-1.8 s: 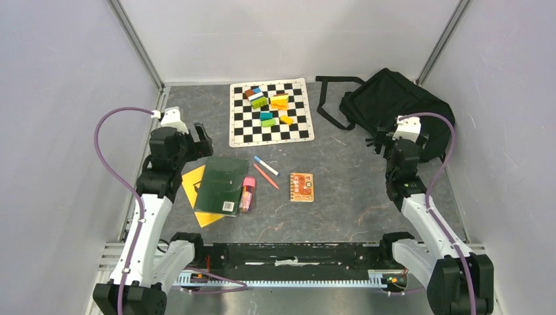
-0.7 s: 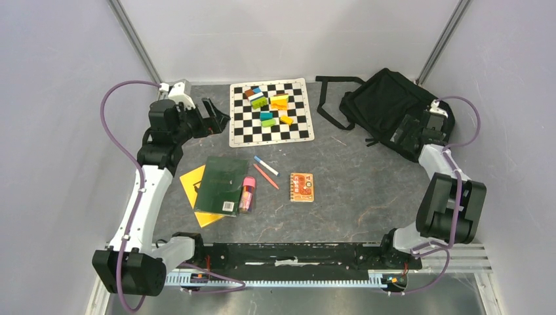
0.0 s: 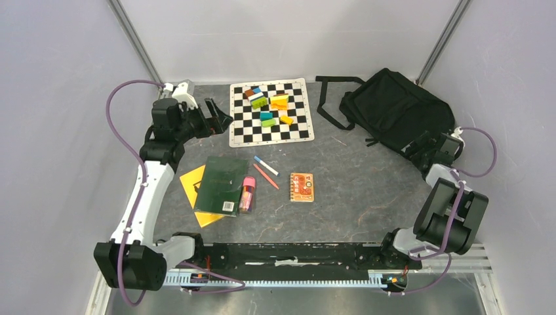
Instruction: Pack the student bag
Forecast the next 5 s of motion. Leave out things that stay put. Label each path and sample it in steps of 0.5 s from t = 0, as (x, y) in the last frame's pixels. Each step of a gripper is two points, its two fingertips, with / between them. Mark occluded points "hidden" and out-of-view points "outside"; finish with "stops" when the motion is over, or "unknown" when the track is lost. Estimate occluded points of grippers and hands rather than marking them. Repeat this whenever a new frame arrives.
black backpack: (398, 113) (398, 113) (397, 111) (411, 110) (382, 121) (351, 132) (324, 144) (313, 156) (332, 161) (341, 164) (341, 164)
robot's left gripper: (211, 122)/(232, 118) (211, 123)/(232, 119) (212, 125)/(232, 121) (211, 125)/(232, 120) (229, 130)/(247, 128) (234, 154)/(246, 150) (230, 176)/(244, 170) (217, 183)/(235, 177) (213, 184)/(232, 178) (220, 183)/(238, 177) (259, 189)/(278, 187)
robot's right gripper: (406, 149)/(422, 166) (404, 146)/(416, 163) (414, 146)/(414, 146) (438, 99)/(438, 99) (421, 77)/(421, 77) (374, 92)/(374, 92) (321, 116)/(321, 116) (323, 143)/(325, 142) (356, 163)/(383, 164) (361, 159)/(389, 160) (332, 181)/(354, 177)

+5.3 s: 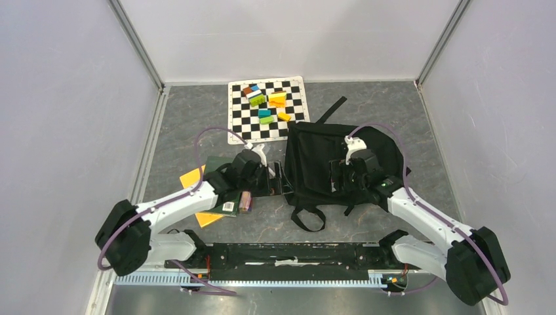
black backpack: (341, 164) (347, 164) (349, 164) (349, 164) (349, 165) (346, 165) (327, 163) (307, 164) (298, 173) stops
small orange spiral notebook: hidden (298, 187) (298, 187) (296, 188) hidden hidden (274, 191) (271, 191) hidden hidden hidden
robot's left gripper: (273, 191)/(292, 189) (288, 191)/(305, 188) (294, 191)/(315, 188) (296, 190)/(318, 187) (296, 192)/(317, 190) (309, 191)/(309, 191) (300, 167)/(300, 167) (258, 163)/(258, 163) (229, 169)/(254, 170) (235, 196)/(256, 192) (241, 192)/(261, 185)
robot's right gripper: (330, 180)/(351, 176) (339, 179)/(349, 177) (346, 181)/(347, 181) (345, 181)/(346, 181) (345, 182)/(346, 181) (347, 182)/(348, 181) (335, 171)/(336, 171) (307, 174)/(310, 173) (311, 188)/(327, 181) (308, 217)/(320, 212) (292, 232)/(302, 228)

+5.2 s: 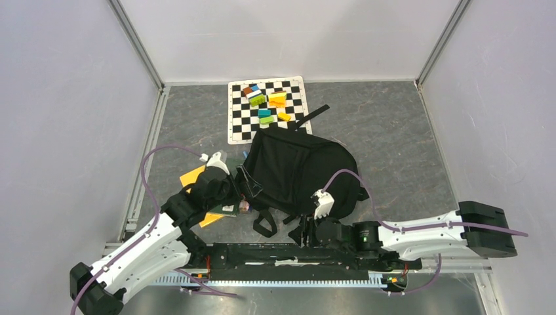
robot's left gripper: (241, 193)/(260, 186) (258, 194)/(278, 200) (274, 206)/(292, 219) (283, 217)/(298, 228) (285, 218)/(300, 229) (292, 213)/(303, 220) (293, 213)/(300, 217) (297, 215)/(297, 215) (300, 211)/(300, 211) (296, 206)/(296, 206) (295, 205)/(295, 205)
robot's right gripper: (289, 233)/(300, 229) (295, 215)/(314, 211) (308, 199)/(333, 195) (349, 182)/(368, 180) (358, 189)/(358, 189) (355, 179)/(355, 179) (355, 179)/(355, 179) (354, 176)/(354, 176) (332, 165)/(352, 159) (316, 198)/(329, 195) (297, 217)/(306, 215)

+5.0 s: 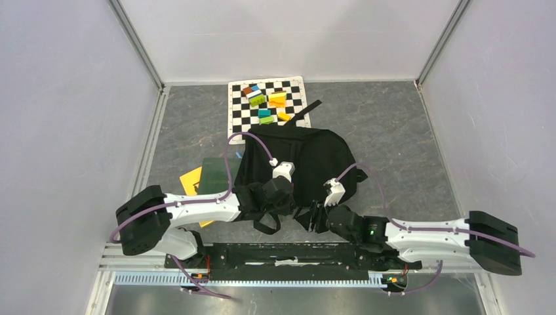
robot's left gripper: (295, 205)/(295, 205) (293, 205)/(293, 205) (293, 205)/(293, 205) (293, 205)/(293, 205) (281, 205)/(281, 205) (274, 204)/(274, 204) stops
robot's right gripper: (297, 217)/(306, 215) (292, 211)/(299, 209) (293, 211)/(301, 210) (297, 211)/(300, 210) (310, 207)/(310, 207) (316, 212)/(317, 212) (280, 216)/(290, 212) (279, 214)/(290, 210) (280, 210)/(288, 208) (286, 208)/(286, 208) (299, 208)/(299, 208)

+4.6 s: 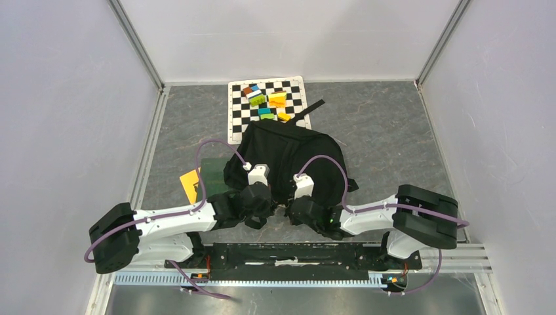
robot's left gripper: (275, 204)/(275, 204) (274, 203)/(274, 203) (274, 202)/(274, 202) (274, 202)/(274, 202) (273, 202)/(273, 202) (271, 200)/(271, 200) (269, 199)/(269, 199) (268, 187)/(288, 198) (290, 186)/(306, 201) (303, 193)/(303, 194) (301, 194)/(301, 194)
robot's right gripper: (287, 208)/(287, 208) (302, 208)/(302, 208) (314, 212)/(314, 212) (306, 210)/(317, 206) (311, 207)/(311, 207) (330, 204)/(330, 204) (330, 196)/(330, 196) (318, 197)/(318, 197) (313, 196)/(313, 196) (319, 191)/(319, 191) (325, 180)/(325, 180)

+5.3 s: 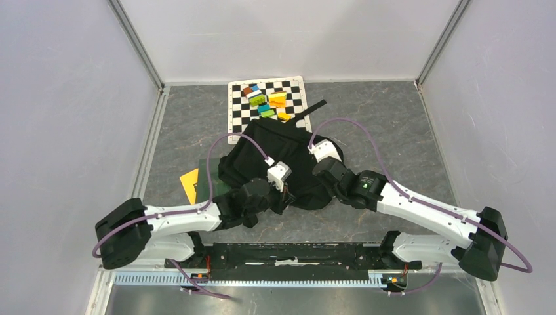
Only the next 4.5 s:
black backpack: (281, 164) (278, 165) (277, 166) (277, 167) (278, 169) (277, 172) (278, 173) (279, 175) stops
robot's left gripper: (294, 197)/(294, 197) (280, 194)/(296, 205) (299, 187)/(315, 199) (312, 195)/(312, 195) (305, 201)/(305, 201) (299, 211)/(299, 211) (306, 198)/(326, 214) (316, 193)/(325, 199) (316, 207)/(316, 207) (309, 214)/(309, 214)
robot's right gripper: (335, 178)/(335, 178) (328, 179)/(328, 179) (325, 183)/(325, 183) (334, 180)/(334, 180) (340, 174)/(340, 174) (345, 166)/(345, 166) (344, 175)/(344, 175) (343, 176)/(343, 176) (345, 180)/(345, 180) (342, 175)/(342, 175)

